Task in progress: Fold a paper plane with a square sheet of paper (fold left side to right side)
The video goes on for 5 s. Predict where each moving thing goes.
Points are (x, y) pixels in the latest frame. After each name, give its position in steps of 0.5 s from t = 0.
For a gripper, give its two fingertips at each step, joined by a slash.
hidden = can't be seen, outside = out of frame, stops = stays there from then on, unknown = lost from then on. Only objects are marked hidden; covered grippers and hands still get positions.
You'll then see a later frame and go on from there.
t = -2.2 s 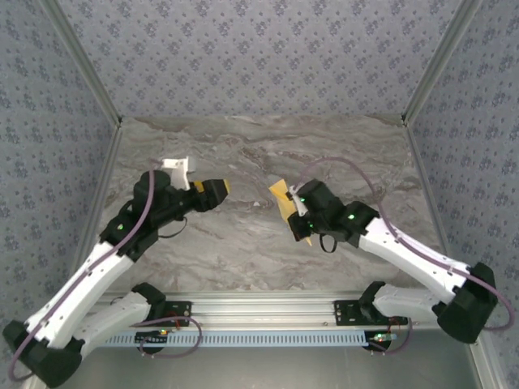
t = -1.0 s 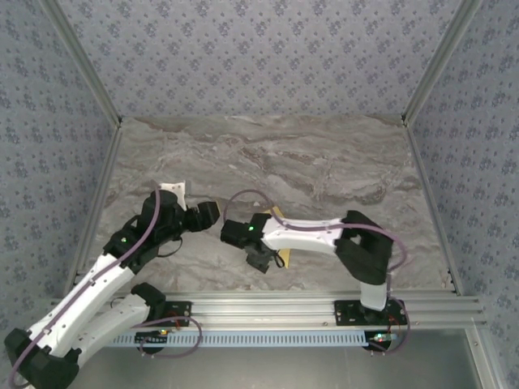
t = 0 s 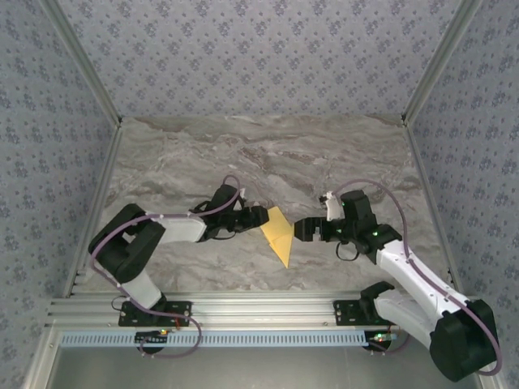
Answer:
yellow folded paper: (277, 232) (276, 229) (271, 221) (272, 226) (278, 231) (281, 232) (283, 232) stops
robot's left gripper: (256, 222)/(268, 218) (262, 215)/(262, 215) (258, 206)/(258, 206) (259, 211)/(259, 211) (254, 214)/(260, 215) (252, 218)/(263, 224) (275, 248)/(288, 258) (277, 244)/(289, 254) (276, 245)/(285, 253) (278, 246)/(284, 252) (281, 248)/(284, 251)
robot's right gripper: (293, 229)/(312, 228) (293, 229)/(306, 229) (283, 218)/(289, 215) (281, 215)/(282, 213) (285, 220)/(285, 220) (294, 225)/(294, 225) stops

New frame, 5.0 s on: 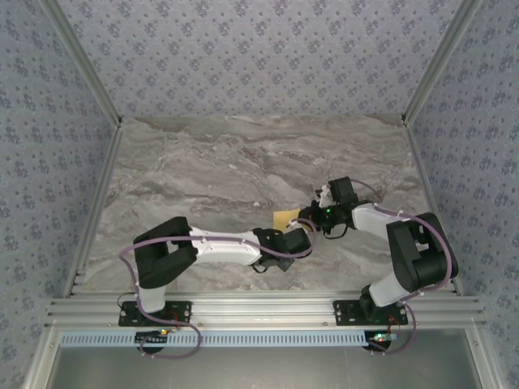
robot's left gripper: (281, 248)/(284, 251) (281, 247)/(284, 249) (279, 240)/(280, 240) (284, 238)/(284, 237) (286, 240)/(286, 240) (286, 241)/(286, 241) (285, 241)/(288, 240) (279, 228)/(285, 227) (282, 220)/(288, 218) stops
robot's right gripper: (296, 222)/(297, 223) (312, 202)/(324, 210) (301, 225)/(314, 231) (292, 226)/(304, 229) (292, 222)/(304, 226) (290, 219)/(301, 223) stops

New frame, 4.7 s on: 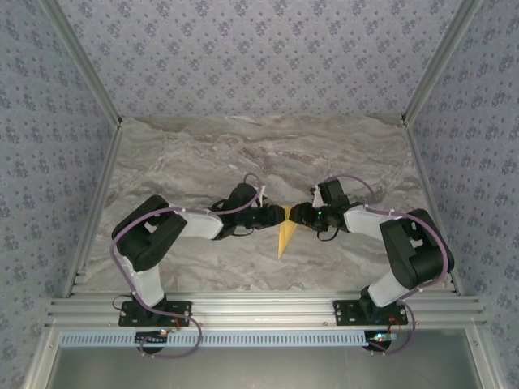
robot's right gripper: (290, 218)/(300, 223) (289, 218)/(300, 223) (289, 218)/(300, 223) (293, 211)/(304, 217) (291, 209)/(302, 215) (289, 207)/(300, 213) (288, 209)/(299, 214) stops

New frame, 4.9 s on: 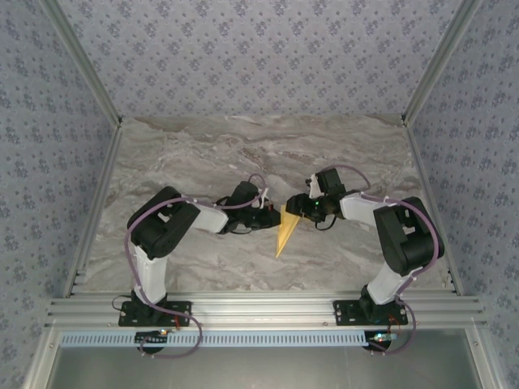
robot's left gripper: (282, 221)/(282, 221) (282, 221)/(282, 221) (282, 221)/(282, 221) (282, 221)/(282, 221) (282, 221)/(282, 221) (278, 217)/(281, 216) (287, 234)/(290, 234) (285, 239)/(289, 238) (284, 241)/(287, 241) (282, 242)/(284, 242) (282, 242)/(283, 242)
robot's right gripper: (286, 210)/(298, 215) (292, 209)/(296, 211) (288, 211)/(290, 211) (290, 213)/(292, 214) (292, 217)/(293, 217) (292, 217)/(293, 217) (292, 217)/(293, 217) (292, 217)/(293, 217) (292, 217)/(293, 217) (292, 217)/(293, 217) (295, 222)/(295, 222)

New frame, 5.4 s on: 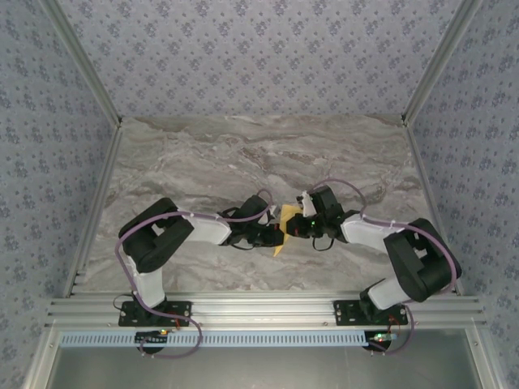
robot's left gripper: (283, 242)/(283, 242) (283, 242)/(283, 242) (283, 241)/(283, 241) (284, 240)/(284, 240) (284, 240)/(284, 240) (284, 240)/(284, 240) (281, 240)/(282, 240) (285, 246)/(287, 245) (284, 248)/(286, 248) (283, 249)/(285, 249) (279, 256)/(280, 256)
robot's right gripper: (285, 230)/(285, 230) (285, 231)/(285, 231) (287, 226)/(287, 226) (295, 213)/(295, 213) (312, 195)/(312, 195) (294, 220)/(294, 220) stops

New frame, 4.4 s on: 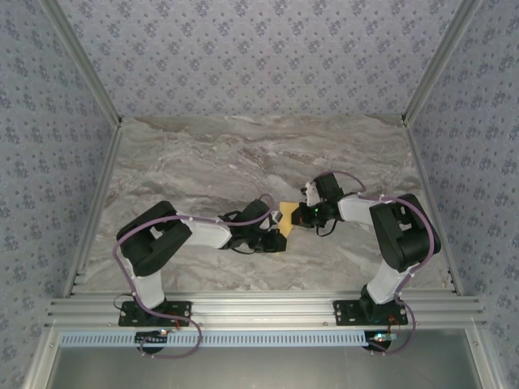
robot's left gripper: (283, 249)/(286, 248) (282, 252)/(283, 252) (276, 253)/(278, 253) (286, 241)/(289, 240) (281, 246)/(283, 246) (268, 253)/(270, 253) (253, 223)/(263, 223) (248, 226)/(258, 225) (240, 222)/(253, 221) (228, 219)/(245, 217) (230, 221)/(247, 219)
robot's right gripper: (292, 223)/(292, 223) (292, 222)/(292, 222) (292, 222)/(292, 222) (292, 222)/(292, 222) (292, 222)/(292, 222) (295, 217)/(300, 218) (290, 215)/(307, 215) (293, 225)/(295, 225) (287, 221)/(287, 221) (298, 219)/(308, 219) (287, 236)/(300, 235)

